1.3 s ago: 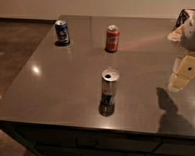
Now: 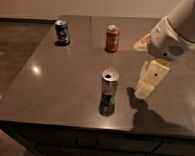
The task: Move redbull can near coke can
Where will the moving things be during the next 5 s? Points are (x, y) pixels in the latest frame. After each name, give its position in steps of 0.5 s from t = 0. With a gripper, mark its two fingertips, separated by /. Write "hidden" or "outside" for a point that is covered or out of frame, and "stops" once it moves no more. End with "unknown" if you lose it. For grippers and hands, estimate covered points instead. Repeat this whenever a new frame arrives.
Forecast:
Red Bull can: (109, 87) (109, 87) (109, 87) (109, 87) (108, 88) (110, 78) (111, 67) (114, 58) (118, 51) (122, 45) (123, 43)
robot gripper: (139, 96)/(134, 47) (119, 102)/(117, 55) (107, 103)/(107, 60) (101, 99)/(101, 67) (98, 90)/(99, 74) (100, 78)/(101, 65) (101, 66)/(103, 55) (105, 56)/(107, 47) (109, 47)/(112, 40) (113, 41)/(116, 35) (114, 38)/(117, 32)

